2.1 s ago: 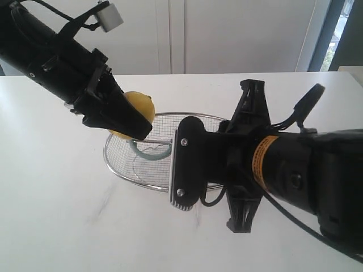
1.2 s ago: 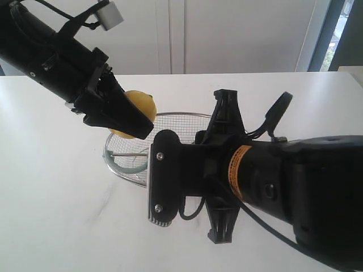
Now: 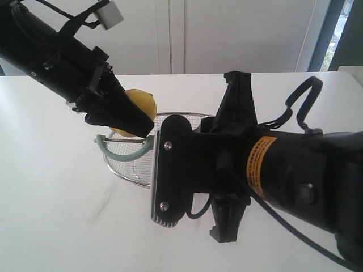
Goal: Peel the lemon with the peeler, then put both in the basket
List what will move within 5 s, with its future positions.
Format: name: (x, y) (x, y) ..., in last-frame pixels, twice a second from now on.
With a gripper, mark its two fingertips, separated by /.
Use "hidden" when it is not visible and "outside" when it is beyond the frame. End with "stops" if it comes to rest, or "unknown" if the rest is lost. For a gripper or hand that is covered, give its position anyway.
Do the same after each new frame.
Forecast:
teal peeler: (157, 144) (142, 159) (151, 162) (174, 149) (180, 143) (168, 147) (160, 147) (160, 143) (162, 140) (154, 142) (138, 143)
robot's right gripper: (193, 157)/(195, 135) (176, 170)/(177, 145) (184, 168)/(186, 142) (206, 165)/(207, 142) (218, 154)/(219, 135) (196, 161)/(196, 140) (198, 150)/(199, 129) (195, 152)/(195, 130) (195, 146)/(196, 123) (178, 158)/(179, 135) (169, 156)/(171, 130)

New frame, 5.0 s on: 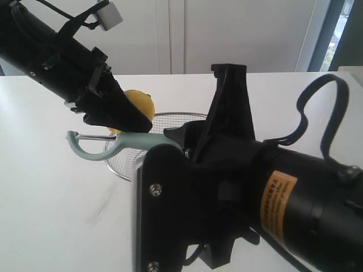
yellow lemon: (131, 113) (128, 114) (85, 74) (78, 80) (71, 86) (63, 90) (55, 92) (48, 94) (48, 94) (48, 93) (54, 92)
teal peeler: (138, 143) (145, 143) (169, 136) (192, 121) (214, 107) (224, 106) (214, 125) (205, 144) (197, 154) (188, 158) (187, 158)
robot's left gripper: (137, 120)/(150, 132) (132, 120)/(146, 133) (89, 81)/(108, 93) (82, 82)/(101, 94) (72, 87)/(91, 102) (71, 92)/(90, 107) (48, 95)/(72, 111) (47, 95)/(71, 112) (47, 95)/(71, 111) (47, 95)/(71, 111) (52, 94)/(77, 109)
robot's right gripper: (169, 156)/(171, 130) (175, 158)/(178, 132) (198, 151)/(202, 127) (245, 121)/(259, 106) (252, 101)/(269, 91) (220, 116)/(233, 108) (216, 146)/(227, 139) (211, 156)/(222, 149) (205, 162)/(221, 153) (203, 140)/(223, 130) (248, 97)/(248, 97)

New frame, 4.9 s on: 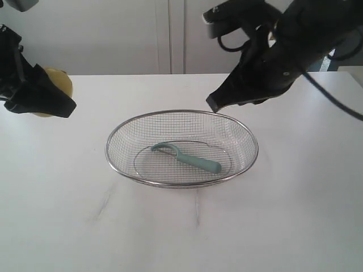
yellow lemon: (49, 92) (75, 93) (114, 95) (140, 105) (150, 119) (152, 133) (154, 147) (155, 157) (154, 156) (156, 155) (157, 155)
robot's left gripper: (49, 95)/(74, 110) (72, 96)/(95, 107) (107, 106)/(127, 115) (127, 86)/(154, 104) (147, 119)/(171, 138) (147, 152)/(169, 171) (150, 150)/(171, 170) (147, 149)/(174, 171) (139, 147)/(164, 172) (139, 134)/(150, 145) (125, 119)/(127, 121)
robot's right gripper: (238, 102)/(239, 102) (295, 121)/(295, 121) (314, 110)/(314, 110) (311, 105)/(311, 105) (309, 102)/(309, 102) (309, 102)/(309, 102) (309, 102)/(309, 102) (309, 102)/(309, 102) (309, 102)/(309, 102) (308, 100)/(308, 100) (306, 94)/(306, 94)

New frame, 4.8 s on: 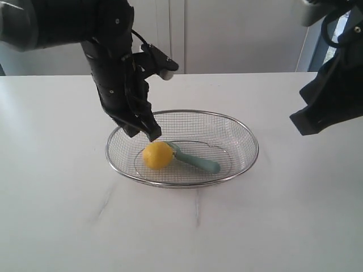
robot's left gripper: (132, 132)/(135, 134) (88, 106)/(90, 108) outside outside outside (53, 115)/(55, 116) (35, 189)/(37, 191) outside outside outside outside
robot's right gripper: (308, 98)/(308, 98) (304, 89)/(304, 89) (302, 87)/(302, 87) stops

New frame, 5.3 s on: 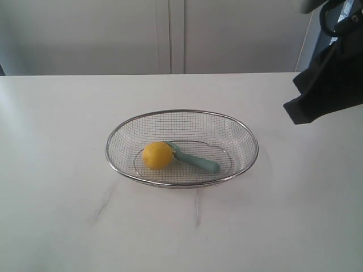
robot's right gripper: (301, 86)/(301, 86) (301, 86)/(301, 86) (317, 83)/(317, 83) outside outside outside outside stops

